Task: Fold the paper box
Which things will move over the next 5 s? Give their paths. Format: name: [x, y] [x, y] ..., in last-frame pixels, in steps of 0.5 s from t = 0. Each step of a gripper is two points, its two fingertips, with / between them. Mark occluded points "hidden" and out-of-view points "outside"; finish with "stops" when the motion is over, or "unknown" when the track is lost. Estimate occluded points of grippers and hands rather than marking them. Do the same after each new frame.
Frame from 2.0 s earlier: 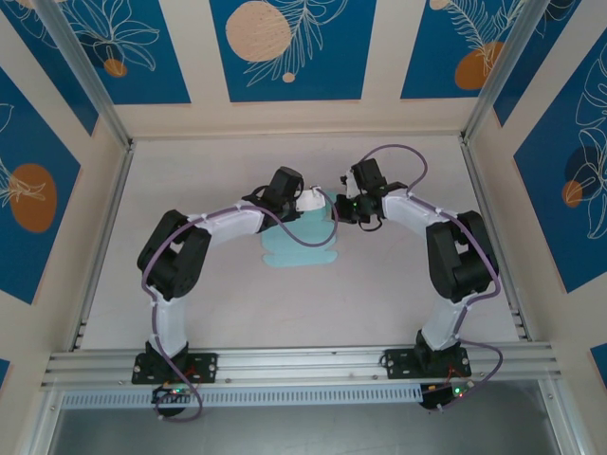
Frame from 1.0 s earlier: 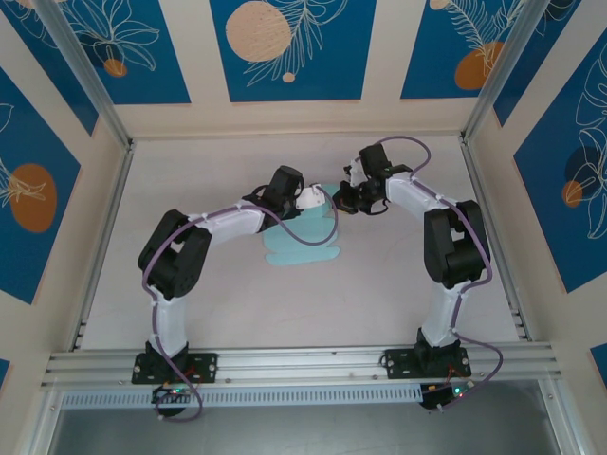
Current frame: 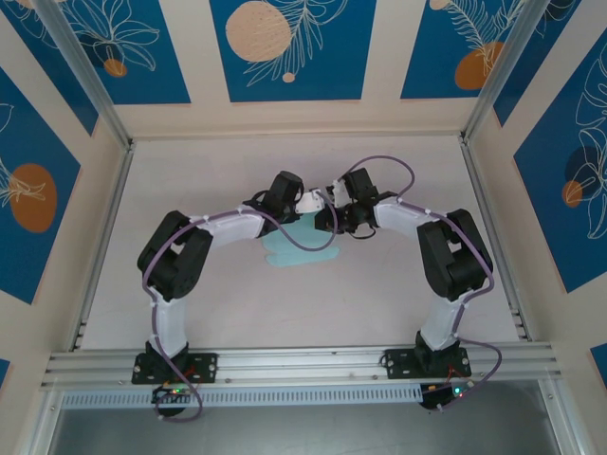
robot's left gripper: [296, 195]/[297, 202] [296, 195]/[297, 202] [296, 195]/[297, 201] [297, 195]/[298, 202] [296, 194]/[297, 202] [296, 196]/[297, 203] [296, 196]/[296, 204] [297, 195]/[297, 203] [297, 195]/[297, 203] [298, 195]/[297, 209] [299, 194]/[300, 224]
robot's right gripper: [315, 226]/[318, 226] [328, 226]/[334, 227] [344, 211]/[350, 213] [329, 209]/[337, 209] [319, 216]/[327, 215] [315, 220]/[325, 217] [327, 227]/[338, 224] [321, 217]/[333, 213] [317, 216]/[328, 213] [316, 224]/[329, 221] [317, 225]/[330, 221]

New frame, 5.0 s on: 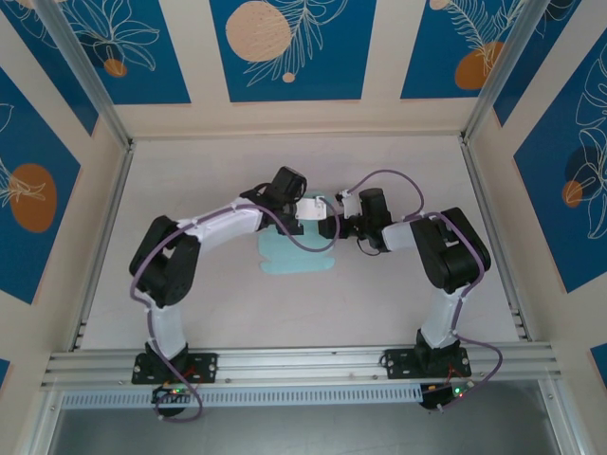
light blue paper box: [293, 229] [291, 225] [290, 222] [290, 222] [290, 222] [290, 222] [293, 225] [307, 240] [313, 254] [314, 260] [315, 261]
robot's left gripper: [299, 194]/[300, 224] [300, 190]/[304, 215] [260, 149]/[279, 165] [260, 160]/[276, 171] [254, 168]/[268, 179] [256, 176]/[268, 185] [267, 183]/[270, 186] [283, 193]/[284, 195] [284, 217]/[285, 219] [285, 215]/[286, 217] [279, 224]/[280, 225]
robot's right gripper: [317, 225]/[330, 221] [315, 223]/[327, 219] [316, 190]/[331, 186] [329, 187]/[344, 186] [331, 183]/[347, 182] [332, 185]/[348, 184] [333, 187]/[350, 186] [356, 184]/[371, 187] [360, 192]/[372, 197] [358, 211]/[368, 217] [368, 210]/[376, 217]

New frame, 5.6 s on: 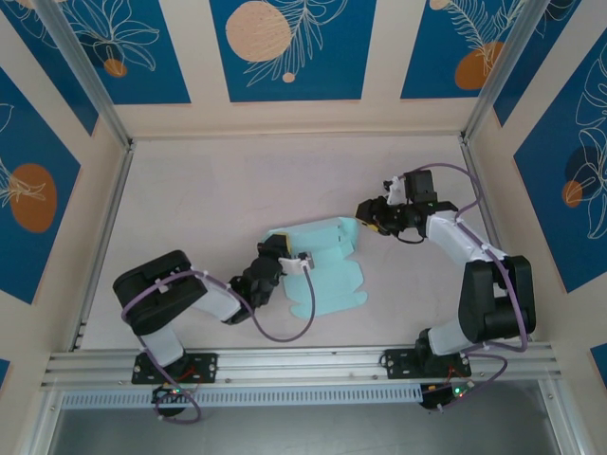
light blue paper box: [316, 263] [322, 254] [321, 255] [316, 259] [313, 262] [311, 264] [310, 264] [311, 264] [315, 260] [323, 253] [323, 252]
robot's right gripper: [355, 215]/[363, 221] [372, 211]/[379, 218] [356, 212]/[362, 219] [353, 222]/[360, 228] [356, 234]/[363, 239] [358, 246]/[366, 250] [364, 253]/[374, 257] [346, 261]/[357, 262] [339, 255]/[351, 255] [337, 238]/[350, 236] [331, 237]/[336, 235]

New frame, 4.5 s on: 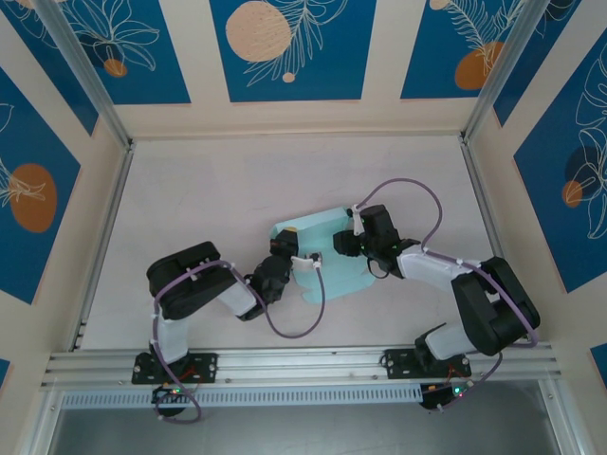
robot's right gripper: [337, 238]/[349, 236] [330, 237]/[336, 235] [358, 219]/[367, 217] [383, 205]/[391, 211] [352, 196]/[360, 203] [345, 210]/[352, 217] [344, 216]/[352, 221] [345, 222]/[354, 228] [345, 227]/[354, 233] [360, 232]/[374, 240] [364, 248]/[380, 256]

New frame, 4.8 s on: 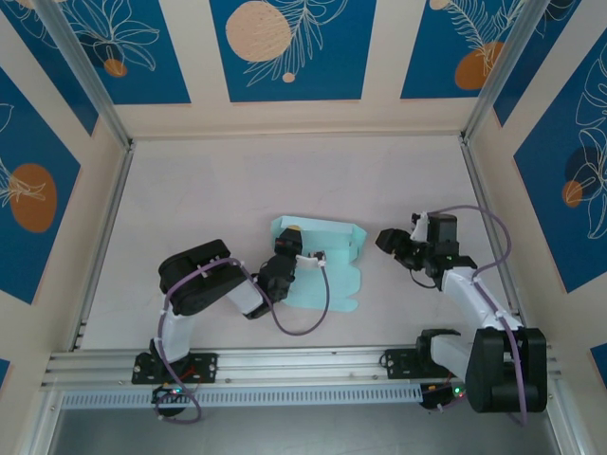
light blue paper box: [317, 261] [322, 256] [326, 252] [330, 249] [331, 248] [332, 246] [333, 245] [333, 242] [334, 239] [334, 237] [335, 233]
robot's left gripper: [296, 228]/[296, 229] [296, 228]/[296, 229] [296, 228]/[296, 229] [298, 228]/[298, 228] [293, 237]/[293, 237] [290, 235]/[290, 235] [301, 221]/[301, 221] [306, 217]/[306, 217] [306, 218]/[306, 218] [308, 218]/[305, 222] [299, 206]/[308, 224]
robot's right gripper: [377, 239]/[390, 247] [354, 251]/[371, 257] [344, 236]/[359, 237] [342, 224]/[354, 223] [332, 219]/[344, 218] [336, 219]/[346, 220] [351, 191]/[361, 193] [338, 217]/[351, 227] [330, 207]/[339, 219] [328, 201]/[330, 203] [326, 199]/[327, 200]

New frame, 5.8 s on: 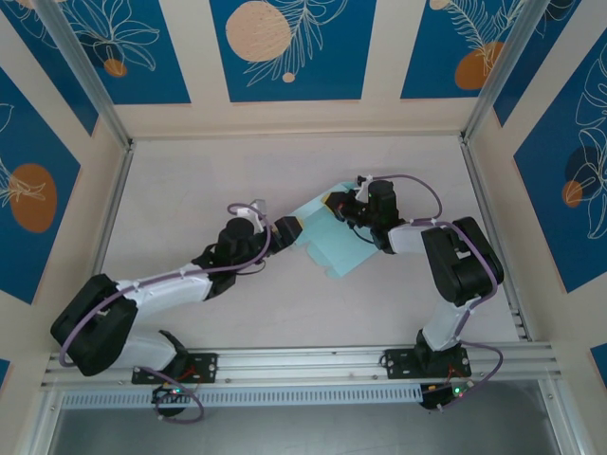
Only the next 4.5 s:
light blue paper box: [337, 227] [335, 227] [332, 227] [329, 227] [327, 227] [325, 227] [322, 228] [319, 230] stops
robot's left gripper: [288, 232]/[302, 223] [295, 244]/[308, 233] [292, 234]/[301, 225] [281, 223]/[287, 215] [281, 220]/[285, 215] stops
robot's right gripper: [323, 200]/[323, 200] [321, 200]/[322, 200] [320, 199]/[320, 199] [317, 199]/[317, 199] [315, 199]/[315, 199] [314, 200]/[316, 203] [321, 205]/[328, 212] [382, 190]/[387, 196] [355, 180]/[359, 183] [345, 198]/[348, 201]

